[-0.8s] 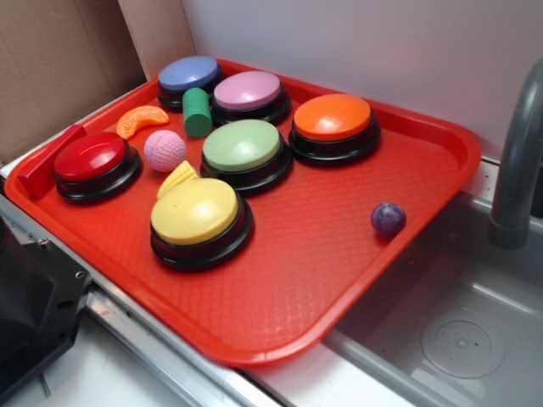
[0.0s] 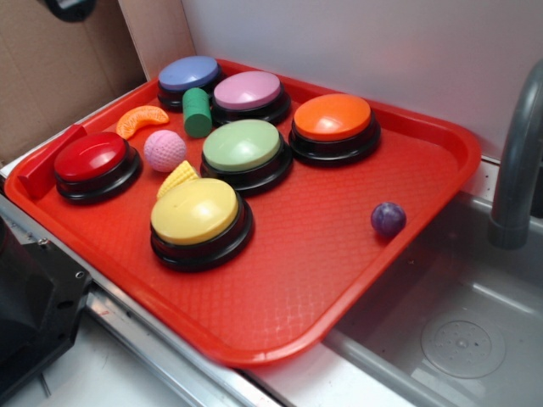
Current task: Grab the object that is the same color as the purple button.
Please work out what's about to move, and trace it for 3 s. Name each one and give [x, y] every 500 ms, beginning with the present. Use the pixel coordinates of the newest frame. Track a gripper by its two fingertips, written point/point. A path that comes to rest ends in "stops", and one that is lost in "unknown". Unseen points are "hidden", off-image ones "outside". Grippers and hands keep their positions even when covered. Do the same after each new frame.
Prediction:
small purple ball: [389, 219] [389, 219] [389, 219] [389, 219] [389, 219] [389, 218] [381, 203]
robot's right gripper: outside/[86, 11] [171, 9]/[178, 48] [296, 75]/[285, 124] [367, 140]/[348, 192] [413, 193]/[385, 240] [418, 206]/[394, 243] [397, 198]/[383, 229]

